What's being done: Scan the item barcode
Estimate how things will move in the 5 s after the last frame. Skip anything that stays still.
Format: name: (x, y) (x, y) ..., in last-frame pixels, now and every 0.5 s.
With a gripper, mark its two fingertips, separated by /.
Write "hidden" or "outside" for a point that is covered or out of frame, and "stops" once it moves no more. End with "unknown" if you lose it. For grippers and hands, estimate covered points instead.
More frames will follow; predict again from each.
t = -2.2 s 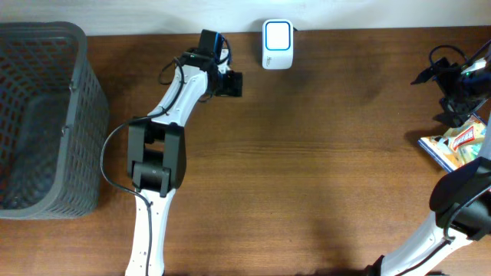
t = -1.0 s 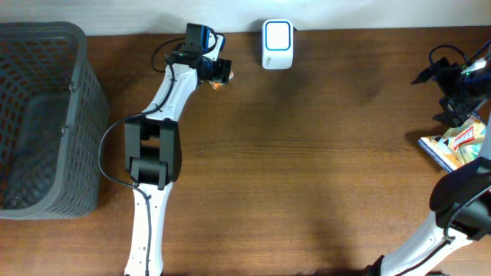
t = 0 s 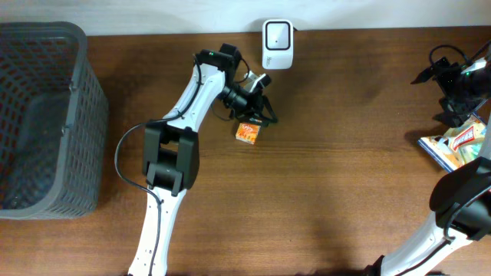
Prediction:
small orange tissue pack: (249, 129) (249, 129) (256, 132) (256, 128) (254, 123) (266, 125) stops
robot's left gripper: (269, 123)/(277, 120) (212, 95)/(230, 96) (237, 132)/(249, 132) (251, 131)/(251, 131) (238, 127)/(238, 127) (228, 119)/(235, 120) (218, 111)/(252, 114) (218, 111)/(252, 114) (239, 112)/(239, 112) (259, 111)/(259, 111) (261, 124)/(261, 124)

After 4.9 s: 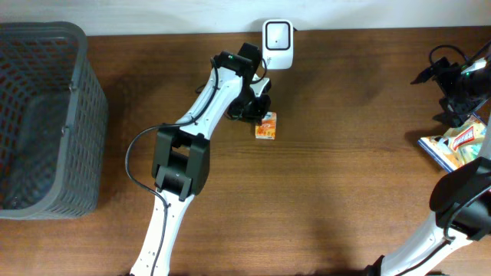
small orange tissue pack: (266, 125) (258, 120) (258, 120) (258, 120) (258, 120) (258, 120) (258, 120) (258, 120) (258, 120) (258, 120) (232, 118)
robot's left gripper: (261, 123)/(261, 123) (249, 123)/(249, 123) (236, 109)/(236, 109) (188, 62)/(225, 57) (266, 112)/(266, 112) (219, 100)/(226, 100) (164, 92)/(199, 88) (161, 93)/(192, 89) (240, 109)/(240, 109) (270, 111)/(270, 111) (229, 112)/(229, 112)

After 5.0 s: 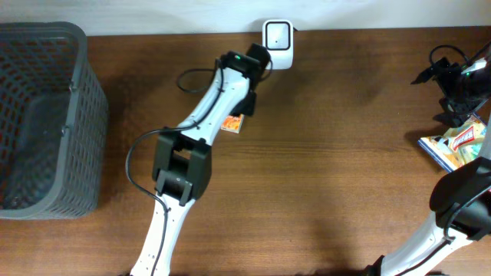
small orange tissue pack: (232, 118) (232, 118) (232, 118) (232, 118) (232, 118) (232, 118) (232, 117) (275, 53) (286, 21) (284, 20) (287, 25)
robot's left gripper: (229, 112)/(229, 112) (170, 81)/(202, 80) (153, 85)/(190, 80) (149, 92)/(185, 87) (142, 92)/(179, 87) stops
robot's right gripper: (413, 83)/(434, 116) (413, 83)/(434, 116) (388, 81)/(412, 107) (261, 83)/(284, 88) (239, 112)/(252, 116) (233, 118)/(245, 122) (237, 123)/(238, 123) (280, 79)/(281, 79) (290, 19)/(290, 19) (286, 33)/(286, 33) (297, 41)/(297, 40)

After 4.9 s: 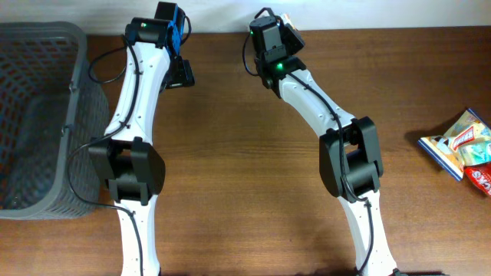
small orange tissue pack: (287, 25) hidden hidden (475, 153) hidden hidden hidden (475, 153) stops
robot's left gripper: (143, 91)/(179, 85) (146, 92)/(182, 85) (151, 92)/(187, 85) (156, 93)/(191, 85) stops
robot's right gripper: (294, 34)/(294, 34) (393, 34)/(393, 34) (476, 127)/(483, 131) (481, 119)/outside (420, 137)/(468, 163) (405, 138)/(451, 162) (396, 127)/(439, 148) (348, 167)/(388, 165) stops

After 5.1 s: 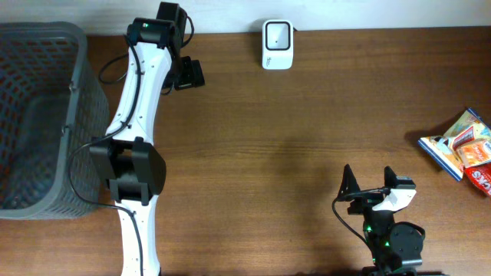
robot's left gripper: (158, 94)/(194, 86) (160, 88)/(196, 80) (149, 88)/(190, 88) (117, 153)/(165, 155) (107, 167)/(154, 165) (118, 175)/(161, 174) (116, 177)/(158, 172) stops

